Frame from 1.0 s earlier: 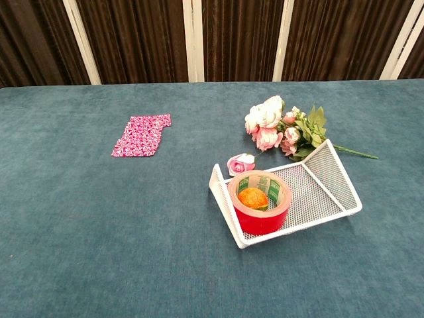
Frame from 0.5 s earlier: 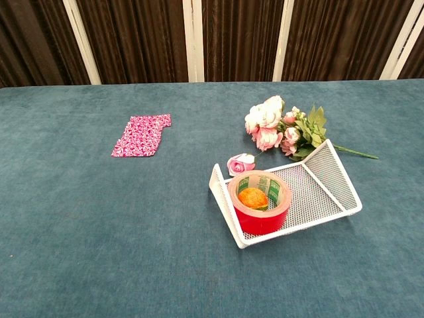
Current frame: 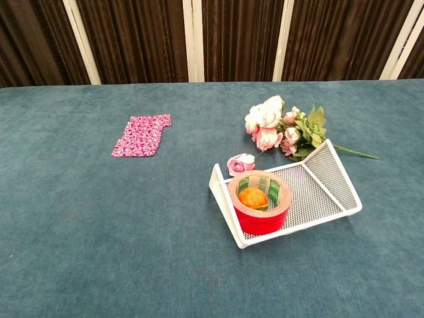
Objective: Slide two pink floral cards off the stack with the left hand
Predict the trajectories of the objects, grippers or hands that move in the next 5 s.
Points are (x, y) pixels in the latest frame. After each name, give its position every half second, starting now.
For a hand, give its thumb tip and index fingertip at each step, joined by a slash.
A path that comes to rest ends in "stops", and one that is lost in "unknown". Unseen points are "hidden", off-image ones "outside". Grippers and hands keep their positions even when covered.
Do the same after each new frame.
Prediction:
pink floral card: (136, 148) (136, 148) (136, 148) (136, 148) (136, 148) (138, 149) (129, 157) (116, 170) (109, 182) (113, 182) (113, 182)
left robot hand: outside (0, 109)/(10, 79) (30, 117)/(59, 101) (79, 138)/(106, 126) (103, 155)/(127, 143) (109, 166)/(133, 152) (99, 176)/(124, 161) (81, 189)/(111, 174) (78, 192)/(108, 179) (104, 163)/(133, 152) (104, 150)/(126, 140)

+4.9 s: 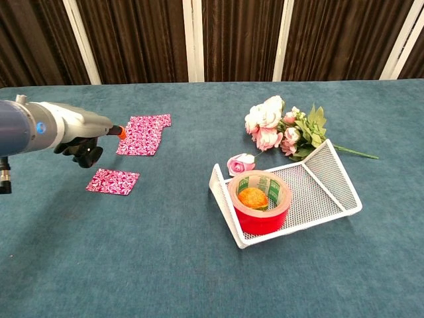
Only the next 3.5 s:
pink floral card: (138, 146) (138, 146) (133, 147) (108, 150) (82, 152) stops
left robot hand: (101, 148)/(124, 138) (116, 156)/(135, 147) (116, 161)/(134, 151) (89, 164)/(105, 154) (57, 162)/(74, 154) (43, 153)/(64, 136) (29, 139)/(62, 95) outside

